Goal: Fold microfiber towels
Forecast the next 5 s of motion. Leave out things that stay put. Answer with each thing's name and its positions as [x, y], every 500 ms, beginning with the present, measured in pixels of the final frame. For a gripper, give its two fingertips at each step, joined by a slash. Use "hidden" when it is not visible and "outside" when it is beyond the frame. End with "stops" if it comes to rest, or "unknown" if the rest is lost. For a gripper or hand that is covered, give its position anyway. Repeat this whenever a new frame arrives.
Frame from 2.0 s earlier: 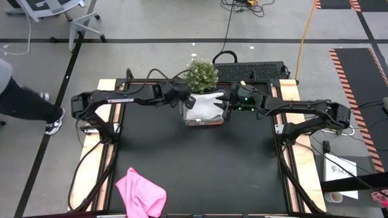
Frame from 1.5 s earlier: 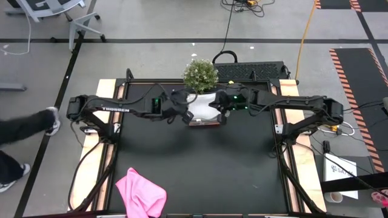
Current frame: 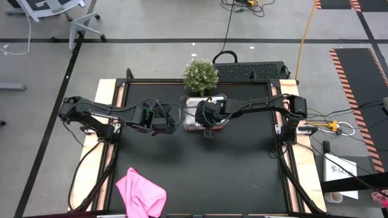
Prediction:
pink microfiber towel: [141, 196] [141, 196] [141, 196] [141, 196] [141, 196] [141, 196] [141, 196] [141, 196] [142, 196] [145, 196] [161, 187]
robot's left gripper: [166, 110]/[170, 113] [166, 110]/[170, 114] [166, 110]/[170, 114] [166, 112]/[170, 115] [142, 140]/[147, 142] [133, 161]/[138, 163] [120, 179]/[128, 182] [115, 184]/[123, 189] [118, 183]/[125, 188] [128, 187]/[129, 187] [166, 168]/[166, 168]
robot's right gripper: [200, 123]/[200, 123] [201, 117]/[201, 117] [204, 114]/[204, 114] [201, 108]/[201, 108] [205, 105]/[205, 105] [204, 111]/[204, 111] [204, 114]/[204, 114] [204, 114]/[204, 114] [204, 115]/[204, 115] [204, 116]/[204, 116] [206, 123]/[206, 123]

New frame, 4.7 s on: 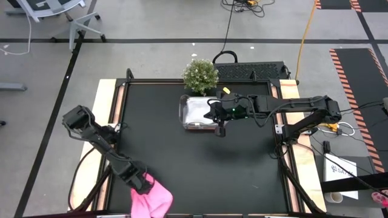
pink microfiber towel: [150, 197] [168, 180] [177, 174] [183, 172] [185, 171] [185, 170] [186, 169] [186, 169] [189, 170] [193, 172] [197, 174]
robot's left gripper: [137, 186]/[137, 186] [178, 156]/[178, 156] [190, 156]/[190, 156] [195, 152]/[195, 154] [190, 155]/[192, 158] [175, 164]/[178, 166] [176, 160]/[179, 162] [177, 159]/[180, 161] [177, 159]/[179, 161] [170, 168]/[171, 169] [171, 167]/[173, 168]
robot's right gripper: [204, 116]/[204, 116] [207, 128]/[207, 128] [207, 129]/[207, 129] [207, 129]/[207, 129] [209, 131]/[209, 131] [213, 154]/[213, 154] [208, 161]/[208, 161] [207, 163]/[207, 163] [222, 177]/[222, 177] [221, 159]/[221, 159] [219, 154]/[218, 153]

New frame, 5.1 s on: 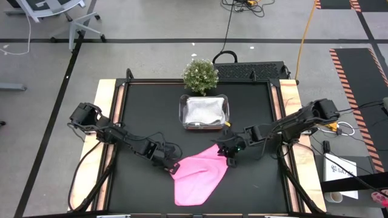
pink microfiber towel: [198, 174] [198, 174] [198, 174] [197, 174] [197, 174] [197, 174] [198, 168] [200, 150] [203, 133] [199, 134] [193, 130]
robot's left gripper: [171, 166]/[174, 168] [171, 164]/[176, 167] [171, 164]/[176, 167] [171, 164]/[176, 167] [171, 165]/[176, 168] [168, 171]/[172, 174] [177, 169]/[177, 169] [184, 148]/[184, 148] [171, 122]/[171, 122] [175, 126]/[175, 126] [172, 117]/[172, 117]
robot's right gripper: [218, 155]/[218, 153] [216, 153]/[217, 147] [216, 153]/[216, 147] [216, 153]/[216, 148] [215, 151]/[215, 150] [215, 150]/[215, 150] [214, 150]/[214, 150] [217, 139]/[217, 139] [232, 128]/[232, 128] [232, 123]/[232, 123] [228, 125]/[228, 125]

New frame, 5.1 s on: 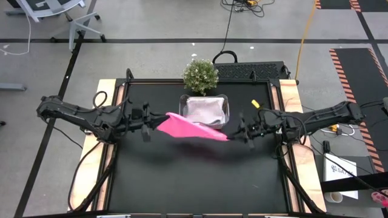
pink microfiber towel: [192, 128] [194, 130] [202, 130] [204, 132] [205, 127] [206, 124] [206, 132] [207, 121] [206, 130] [205, 141] [204, 149]
robot's left gripper: [171, 116]/[171, 116] [171, 118]/[171, 118] [173, 120]/[173, 120] [179, 126]/[179, 126] [179, 123]/[179, 123] [178, 113]/[178, 113] [179, 125]/[179, 125] [180, 110]/[180, 110] [175, 117]/[175, 117] [173, 146]/[173, 146] [173, 166]/[173, 166]
robot's right gripper: [227, 135]/[227, 135] [226, 122]/[226, 122] [241, 117]/[241, 117] [230, 123]/[230, 123] [232, 116]/[232, 116] [235, 112]/[235, 112] [233, 126]/[233, 126] [236, 111]/[236, 111] [237, 117]/[237, 117] [237, 141]/[237, 141] [232, 159]/[232, 159]

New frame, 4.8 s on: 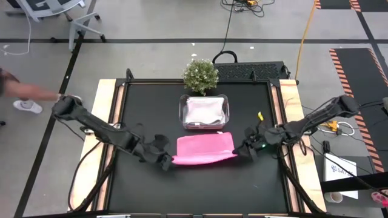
robot's left gripper: [174, 159]/[174, 159] [177, 163]/[177, 163] [176, 148]/[177, 148] [176, 139]/[176, 139] [175, 137]/[178, 139] [180, 138]/[183, 140] [184, 139]/[185, 140] [186, 146]/[186, 146] [191, 153]/[191, 153] [187, 158]/[187, 158] [181, 165]/[181, 165]
robot's right gripper: [233, 152]/[233, 152] [232, 166]/[232, 166] [231, 149]/[231, 149] [229, 139]/[229, 139] [229, 136]/[229, 135] [225, 138]/[226, 135] [219, 140]/[219, 140] [221, 149]/[221, 149] [223, 159]/[223, 159] [224, 160]/[224, 160] [225, 164]/[225, 164]

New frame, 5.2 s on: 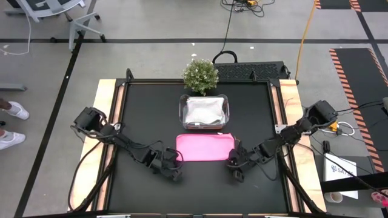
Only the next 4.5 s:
pink microfiber towel: [206, 147] [206, 147] [206, 147] [206, 147] [207, 151] [207, 162] stops
robot's left gripper: [180, 169]/[180, 169] [189, 162]/[189, 162] [187, 150]/[187, 150] [185, 153]/[185, 153] [185, 158]/[186, 158] [185, 167]/[185, 168] [190, 166]/[190, 167] [196, 157]/[196, 157] [194, 153]/[194, 153] [194, 152]/[194, 153]
robot's right gripper: [227, 168]/[227, 168] [223, 169]/[223, 169] [219, 152]/[219, 152] [221, 149]/[221, 149] [225, 151]/[225, 151] [228, 164]/[228, 164] [222, 161]/[222, 161] [221, 149]/[221, 148] [226, 147]/[227, 143] [228, 148]/[230, 143]

